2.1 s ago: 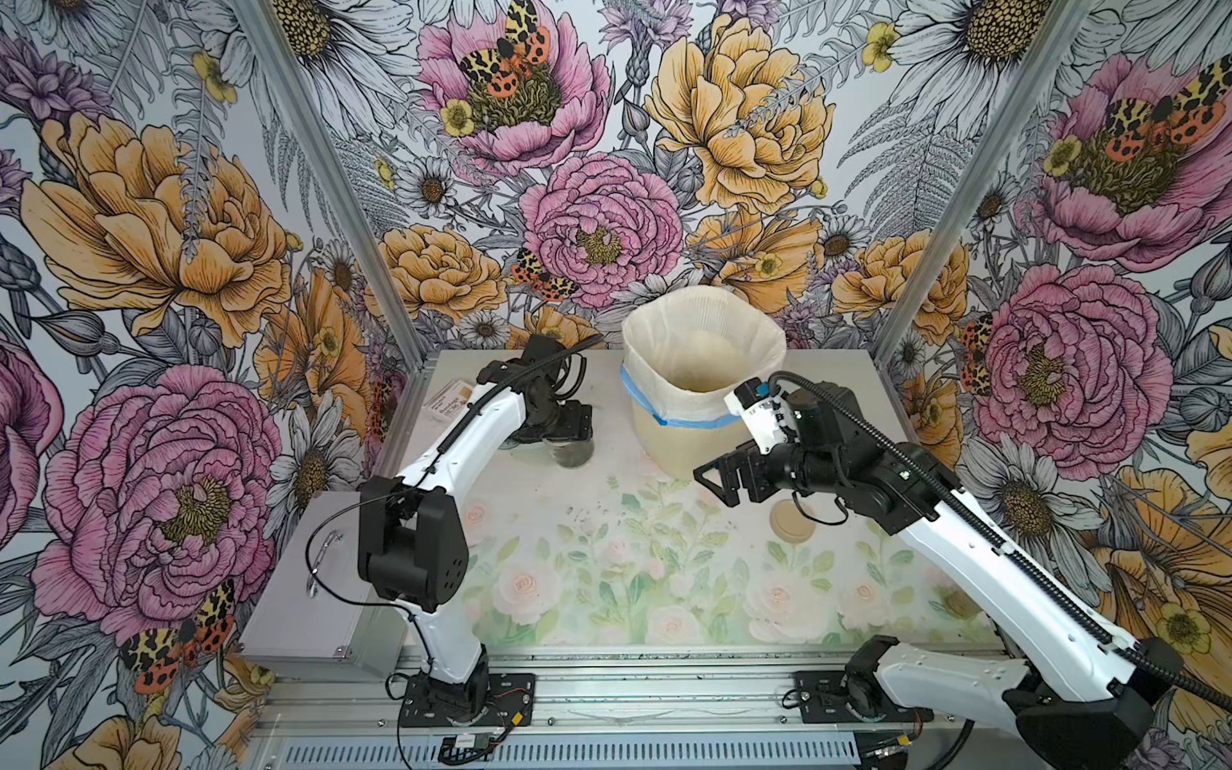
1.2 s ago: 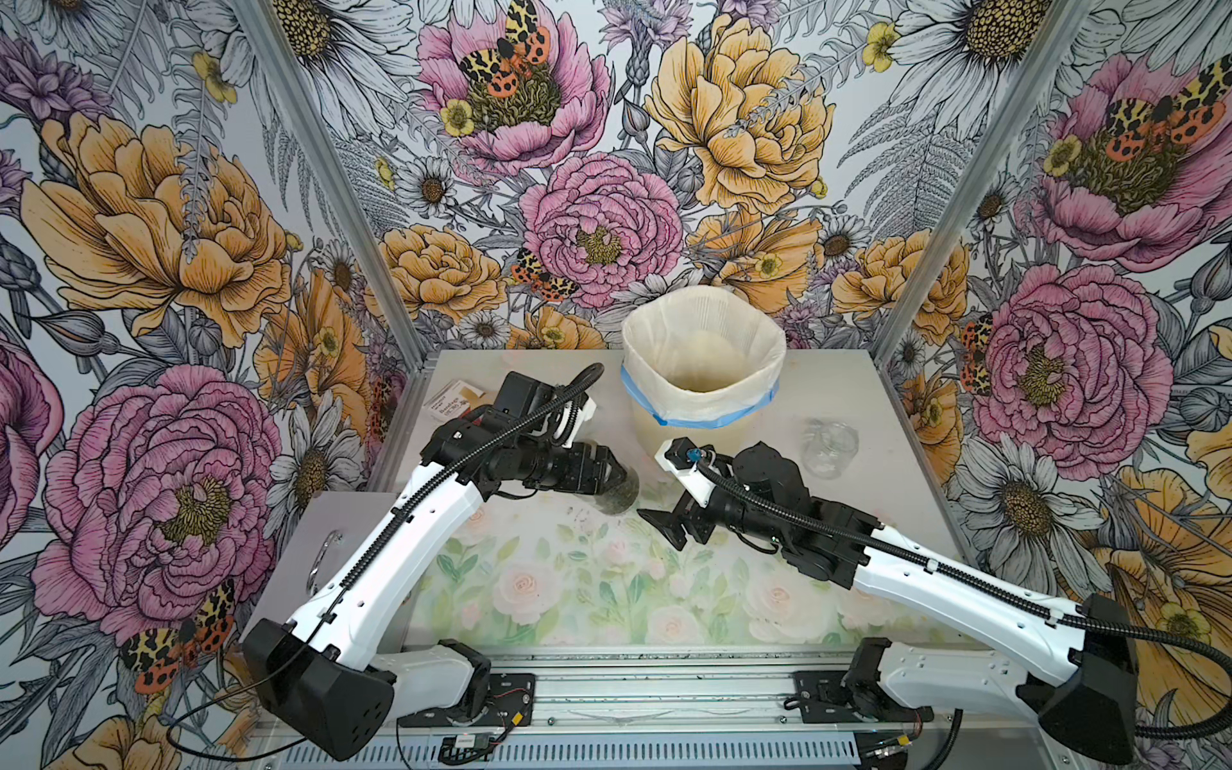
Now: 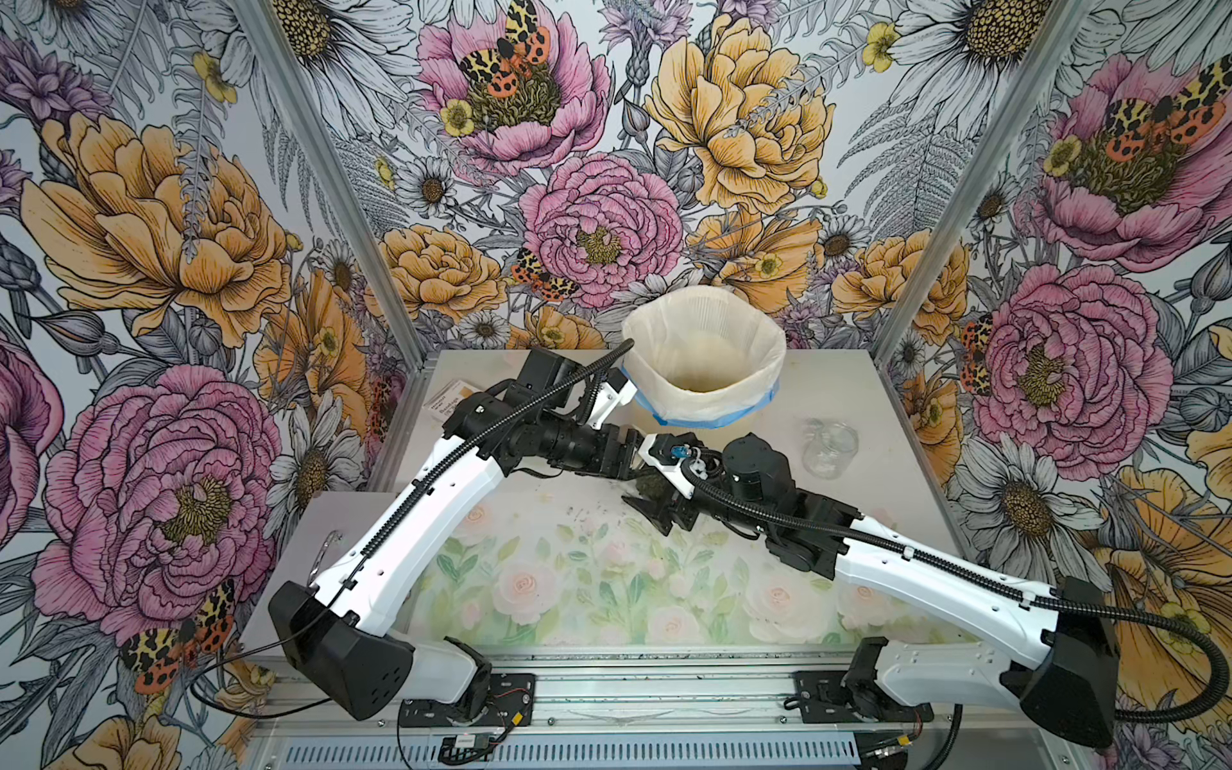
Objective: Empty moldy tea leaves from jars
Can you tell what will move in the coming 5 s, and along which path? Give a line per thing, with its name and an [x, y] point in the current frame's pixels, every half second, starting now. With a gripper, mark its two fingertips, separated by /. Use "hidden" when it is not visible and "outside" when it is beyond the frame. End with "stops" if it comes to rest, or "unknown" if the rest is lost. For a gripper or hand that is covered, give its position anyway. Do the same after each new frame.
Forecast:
glass jar of tea leaves: [656, 483] [668, 477] [688, 471] [696, 469] [700, 468] [704, 468] [709, 468] [713, 467] [713, 461] stops
round tan jar lid: [643, 460] [656, 455] [674, 450] [681, 447] [686, 444] [687, 441] [687, 440] [690, 438] [691, 429] [693, 419] [698, 412]
robot's left gripper: [630, 467]/[664, 469] [645, 464]/[679, 467] [661, 457]/[698, 464] [663, 447]/[697, 460] [674, 428]/[705, 447] [673, 421]/[700, 439] [676, 429]/[700, 443] [678, 431]/[701, 444] [672, 429]/[703, 433] [667, 428]/[705, 425] [670, 427]/[713, 418]
robot's right gripper: [624, 495]/[652, 446] [639, 491]/[667, 446] [659, 483]/[689, 439] [662, 482]/[692, 441] [663, 486]/[691, 449] [673, 482]/[702, 448] [673, 484]/[701, 449] [675, 485]/[705, 450] [677, 475]/[710, 438] [678, 470]/[712, 430] [683, 465]/[719, 426]

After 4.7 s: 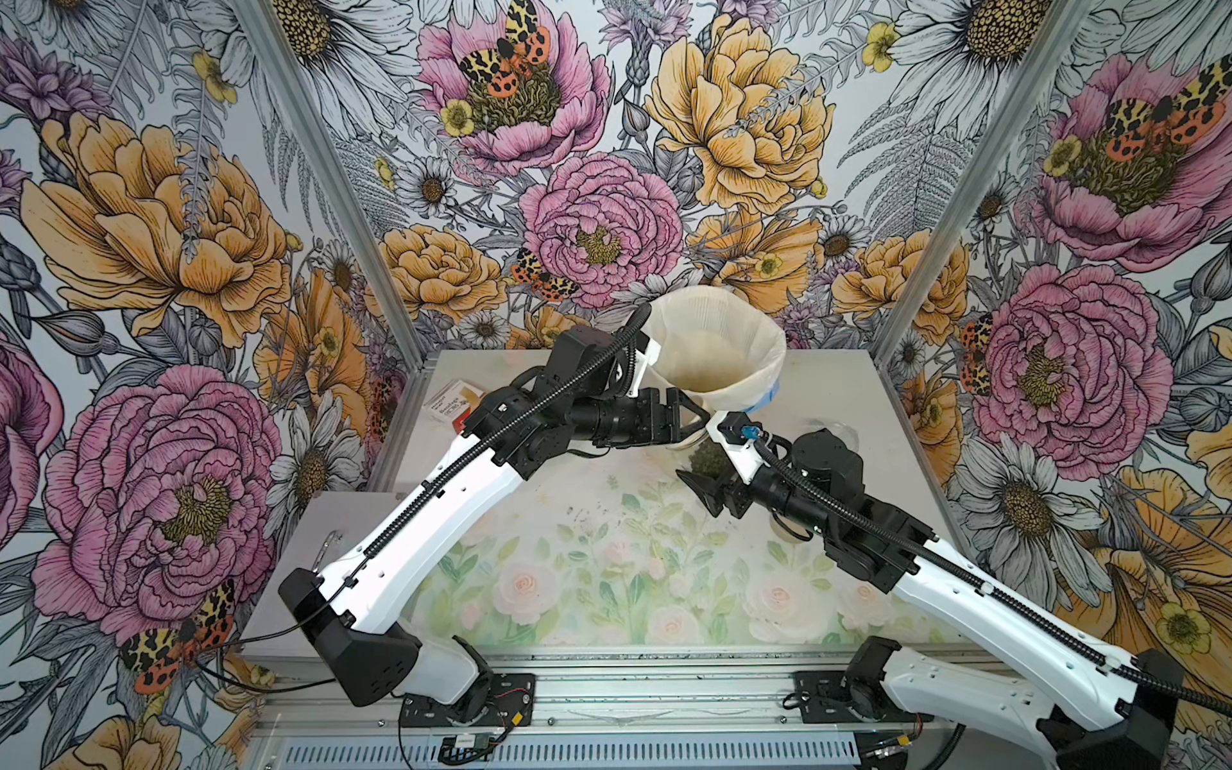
glass jar of tea leaves: [712, 454] [714, 451] [716, 447] [724, 432] [731, 418] [738, 413] [747, 408] [765, 408] [774, 409] [772, 389] [757, 350]
round tan jar lid: [695, 416] [699, 410] [703, 404] [700, 403] [689, 413] [641, 466] [604, 510] stops
robot's left gripper: [667, 428]/[708, 422] [670, 427]/[713, 417] [670, 424]/[715, 412] [673, 419]/[718, 406] [663, 428]/[708, 414] [606, 447]/[652, 433] [567, 517]/[612, 516] [589, 515]/[631, 516] [590, 517]/[637, 518] [540, 392]/[591, 381] [644, 339]/[680, 338]
robot's right gripper: [680, 468]/[714, 429] [684, 464]/[720, 425] [686, 460]/[723, 421] [689, 451]/[728, 412] [709, 432]/[754, 400] [710, 429]/[756, 399] [721, 426]/[770, 398] [741, 423]/[793, 398] [748, 426]/[801, 402] [746, 409]/[798, 387] [731, 354]/[780, 340]

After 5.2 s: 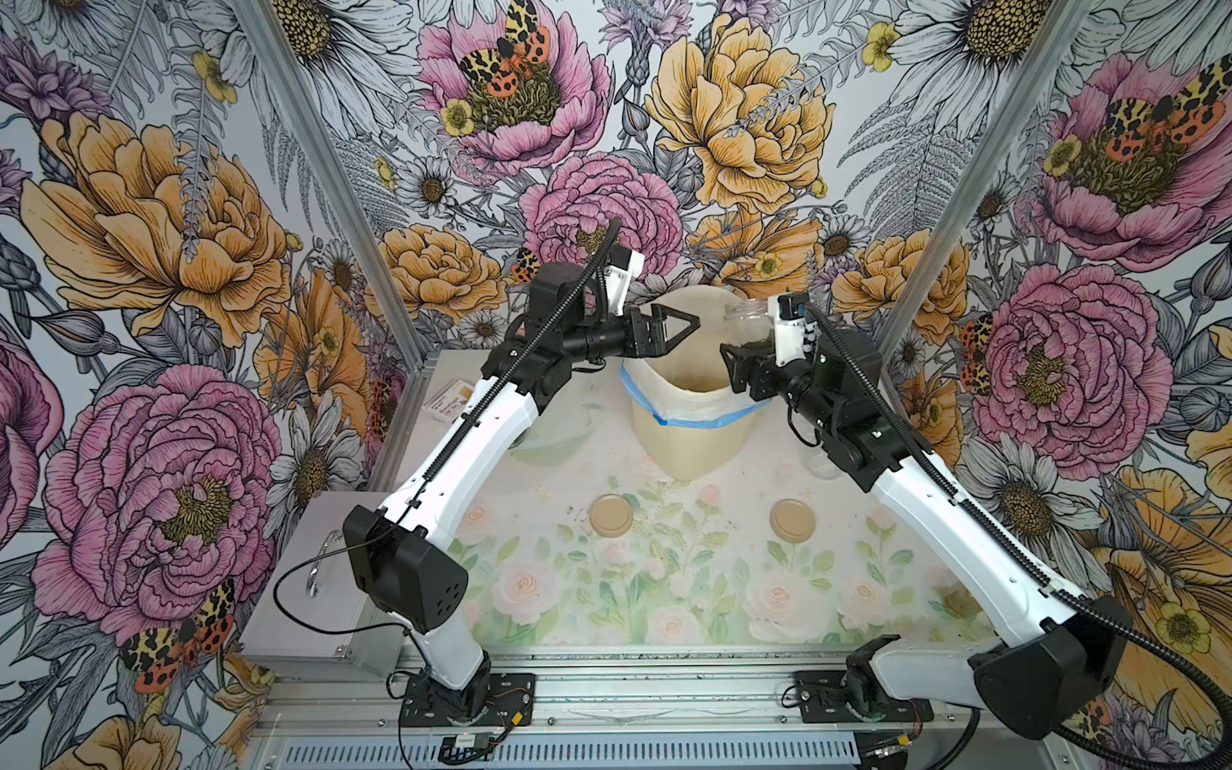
glass jar of tea leaves: [751, 335] [746, 339] [741, 342] [736, 342] [737, 341] [735, 338] [732, 334] [729, 330] [727, 327] stops
robot's left gripper: [663, 324]/[697, 323] [695, 320]/[727, 314] [720, 334]/[751, 329] [724, 335]/[751, 331] [723, 329]/[750, 322] [723, 331]/[750, 311] [715, 344]/[732, 307] [717, 343]/[730, 303] [719, 340]/[731, 299] [718, 338]/[729, 296] [696, 335]/[711, 290]
robot's right gripper: [722, 347]/[768, 335] [712, 353]/[754, 343] [708, 348]/[748, 337] [703, 349]/[741, 336] [701, 342]/[742, 327] [704, 338]/[749, 319] [705, 348]/[749, 329] [707, 343]/[751, 325] [705, 338]/[744, 322] stops

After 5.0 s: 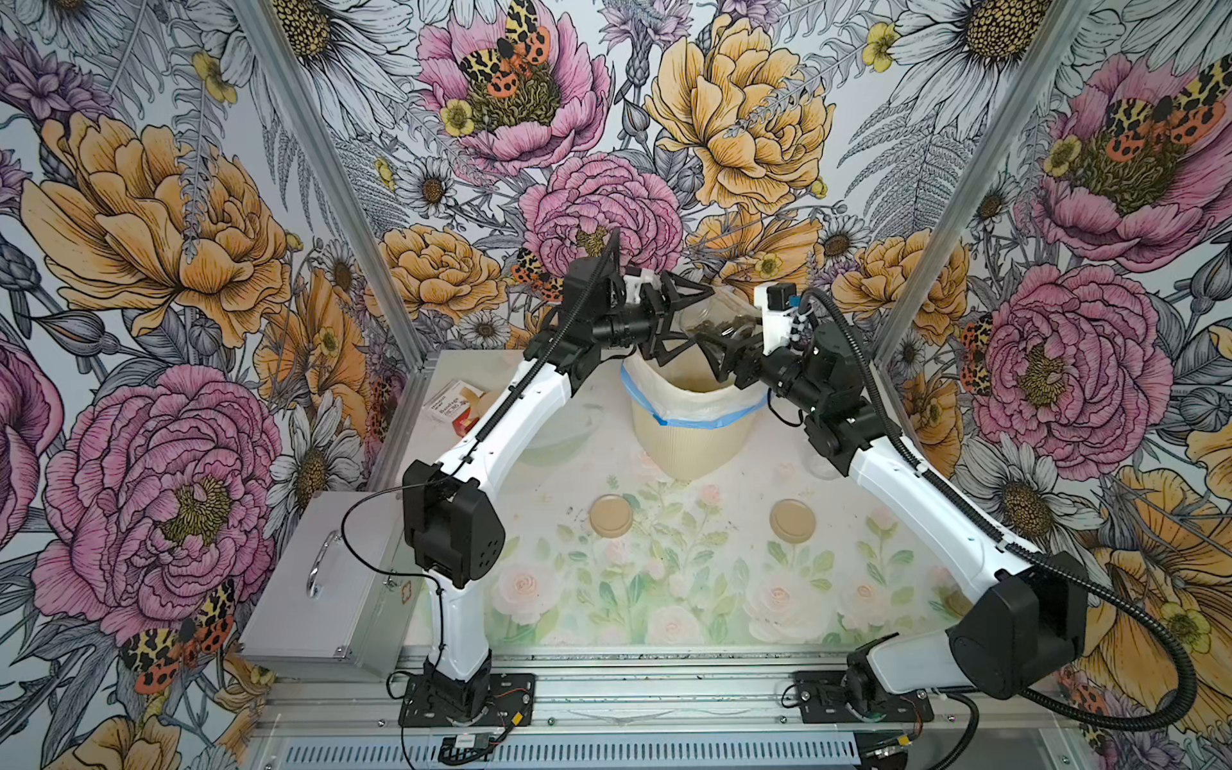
glass jar of tea leaves: [722, 321] [724, 321] [708, 335] [710, 349] [716, 331] [735, 323] stops
robot's left gripper: [696, 335]/[710, 290] [605, 313]/[627, 279] [568, 395]/[599, 373] [564, 382]/[598, 365] [633, 313]/[675, 346] [681, 306]/[706, 357] [710, 303]/[727, 357] [717, 294]/[734, 350] [734, 301]/[745, 360] stops
robot's right gripper: [701, 334]/[736, 319] [707, 327]/[744, 318] [697, 335]/[736, 331] [699, 352]/[738, 348] [708, 330]/[749, 325] [724, 316]/[767, 313] [724, 320]/[766, 320] [722, 323]/[763, 324] [717, 330]/[758, 333] stops

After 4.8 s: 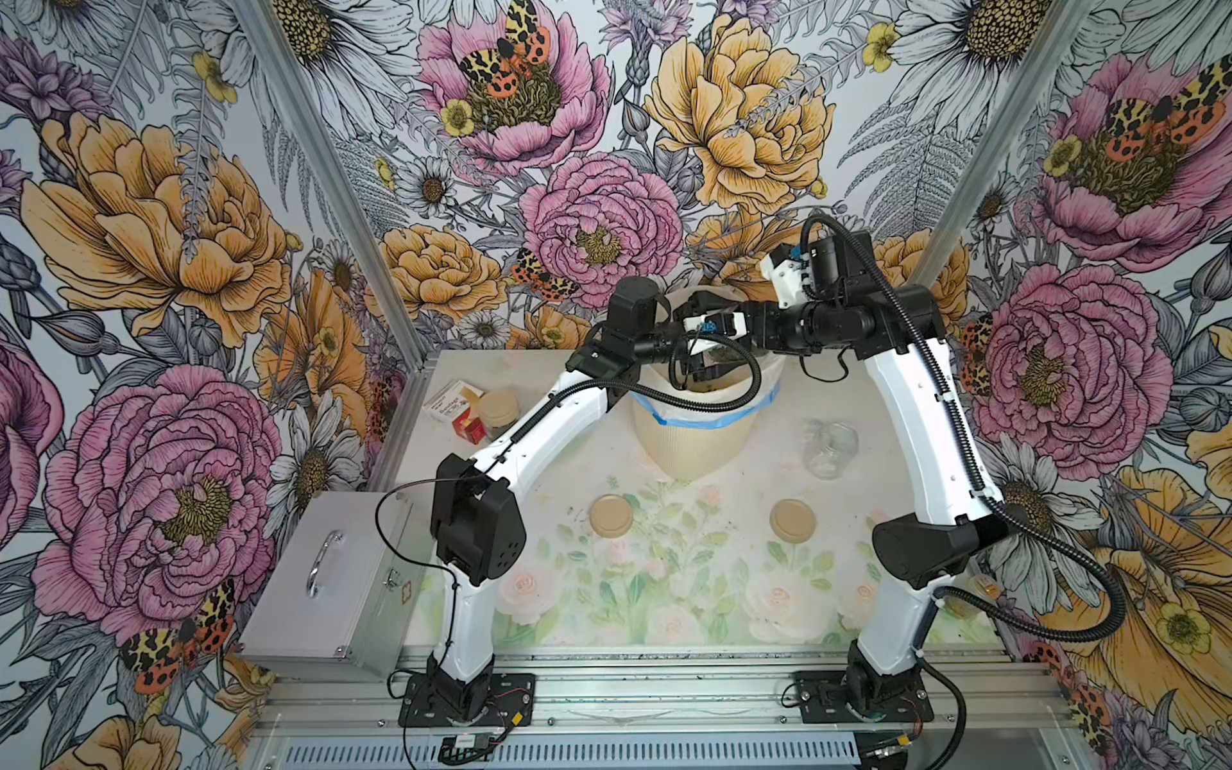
robot's left gripper: [741, 307]/[750, 359] [742, 302]/[752, 361] [743, 304]/[751, 357] [741, 303]/[752, 355] [734, 300]/[746, 351] [726, 302]/[740, 351] [720, 297]/[737, 344] [713, 291]/[734, 335] [710, 299]/[734, 335] stops
robot's right gripper: [719, 333]/[759, 337] [718, 332]/[756, 338] [718, 329]/[756, 336] [719, 328]/[757, 336] [717, 329]/[757, 336] [715, 331]/[756, 339] [711, 336]/[754, 344] [718, 332]/[762, 336] [722, 321]/[767, 321] [711, 309]/[754, 308] [697, 304]/[738, 307]

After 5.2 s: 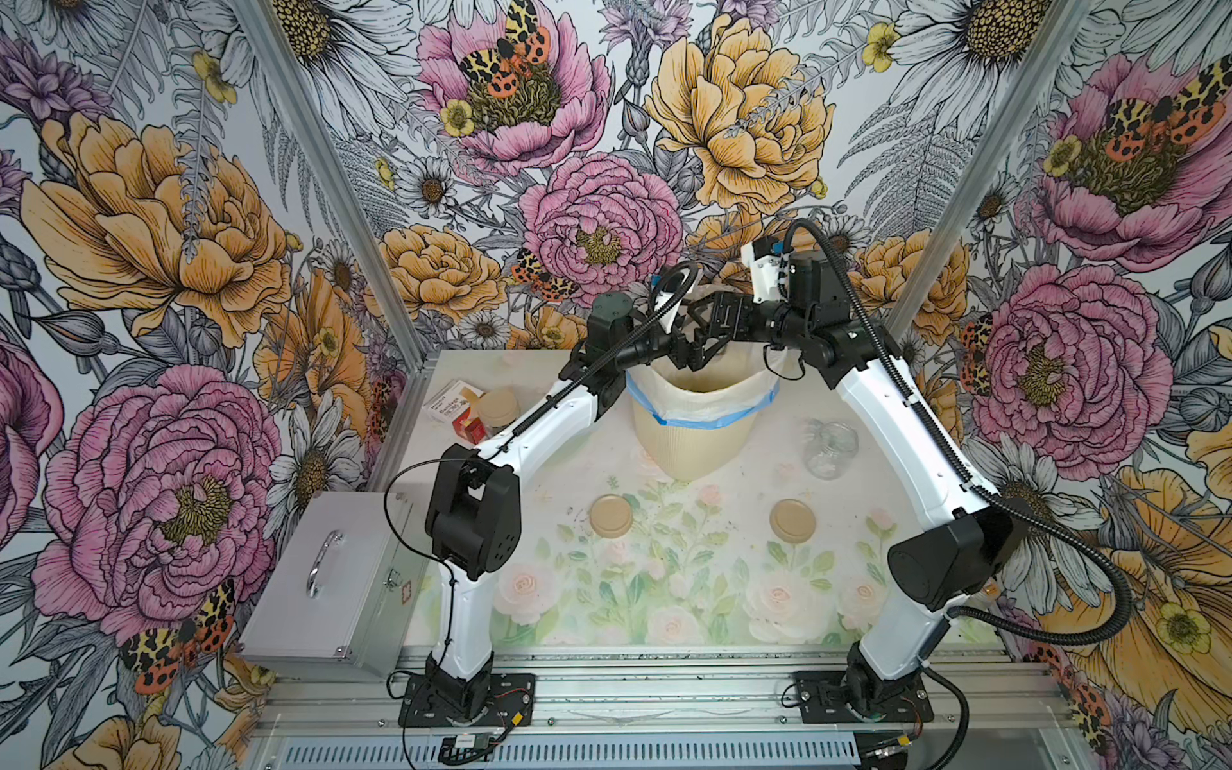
glass jar of tea leaves: [708, 321] [700, 327] [692, 332] [672, 352] [676, 352] [699, 325] [703, 321] stops
robot's left gripper: [708, 305]/[734, 331] [705, 311]/[731, 337] [639, 301]/[675, 328] [528, 385]/[573, 407] [521, 391]/[566, 408] [525, 392]/[568, 407] [526, 392]/[569, 407] [533, 393]/[575, 408] [538, 391]/[580, 405] [541, 390]/[582, 404] [554, 387]/[595, 402]
robot's right gripper: [689, 308]/[729, 312] [688, 309]/[722, 313] [700, 295]/[739, 300] [663, 327]/[705, 304] [664, 328]/[701, 298] [701, 294]/[743, 302] [705, 293]/[723, 323] [708, 292]/[740, 312] [701, 299]/[746, 300] [689, 329]/[732, 324] [691, 318]/[736, 313]

